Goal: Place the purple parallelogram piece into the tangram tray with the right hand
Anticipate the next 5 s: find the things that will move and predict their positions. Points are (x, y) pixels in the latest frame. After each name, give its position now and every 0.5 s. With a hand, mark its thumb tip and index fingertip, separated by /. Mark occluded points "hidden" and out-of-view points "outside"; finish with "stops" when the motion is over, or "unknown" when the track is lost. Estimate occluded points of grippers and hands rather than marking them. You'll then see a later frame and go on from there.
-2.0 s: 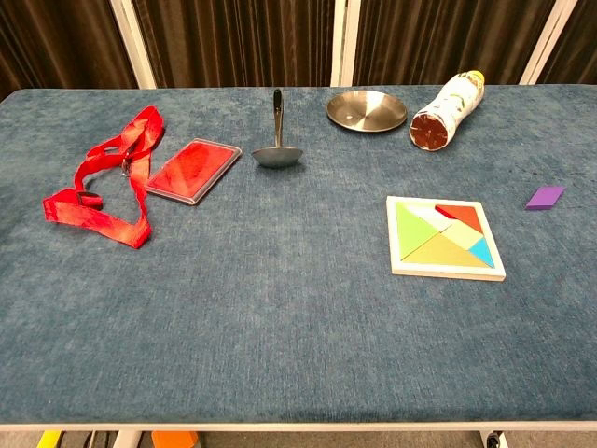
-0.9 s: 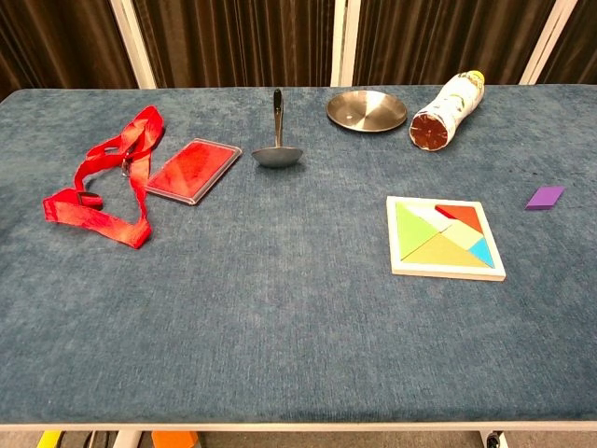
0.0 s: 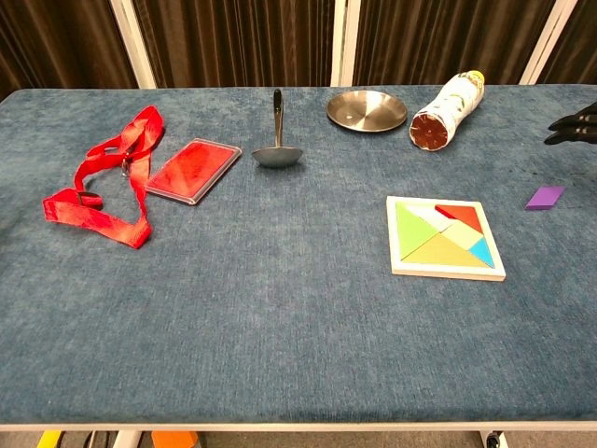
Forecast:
purple parallelogram piece: (545, 198) (545, 198) (545, 198) (547, 199) (557, 200) (564, 192) (551, 193) (534, 197) (505, 200) (464, 203) (442, 200)
right robot hand: (595, 191)/(546, 142) (582, 208)/(518, 159) (571, 215)/(515, 179) (569, 214)/(530, 191) (573, 209)/(545, 193) (578, 198)/(553, 184) (564, 201)/(541, 184) (550, 206)/(527, 187) (521, 209)/(502, 191) (479, 214)/(464, 194) (458, 212)/(445, 191)

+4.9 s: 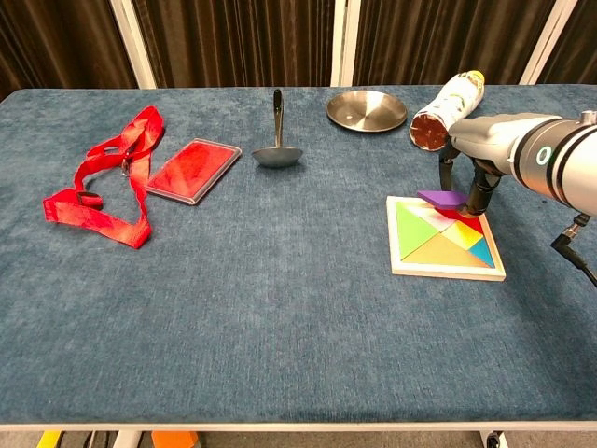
purple parallelogram piece: (445, 199) (435, 202) (427, 206) (426, 207) (426, 207) (426, 207) (426, 207) (422, 205) (415, 203) (416, 204) (427, 206)
right robot hand: (461, 211)/(447, 190) (451, 214)/(438, 193) (442, 219)/(430, 197) (439, 217)/(418, 167) (433, 202)/(411, 134) (427, 203)/(407, 134) (433, 213)/(409, 144) (430, 216)/(407, 150) (425, 199)/(404, 131) (388, 195)/(369, 130) (401, 196)/(383, 132)

